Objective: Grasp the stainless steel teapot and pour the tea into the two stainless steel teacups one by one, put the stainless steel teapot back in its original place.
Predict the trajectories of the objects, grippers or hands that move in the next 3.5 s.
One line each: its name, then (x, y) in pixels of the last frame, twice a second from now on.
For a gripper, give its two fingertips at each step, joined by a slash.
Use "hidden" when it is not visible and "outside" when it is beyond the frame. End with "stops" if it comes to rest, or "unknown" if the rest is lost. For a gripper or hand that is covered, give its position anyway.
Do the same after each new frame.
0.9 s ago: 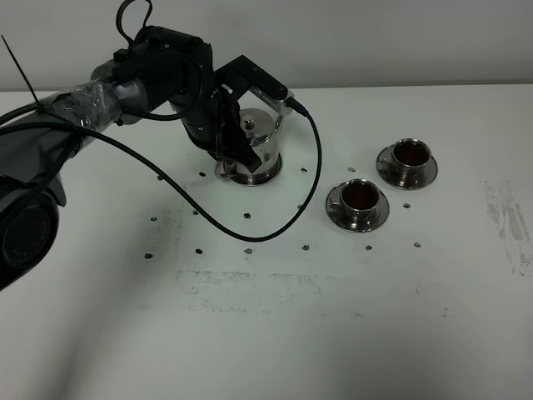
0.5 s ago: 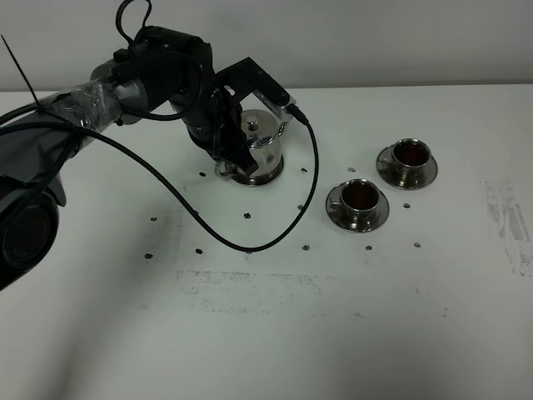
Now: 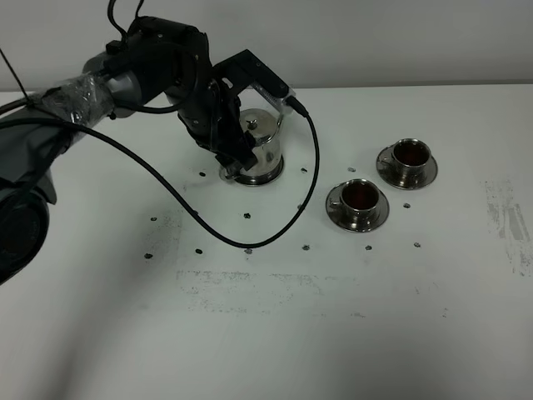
black robot gripper: (222, 161)/(237, 172) (187, 125)/(210, 129) (56, 189)/(78, 196) outside outside outside outside outside

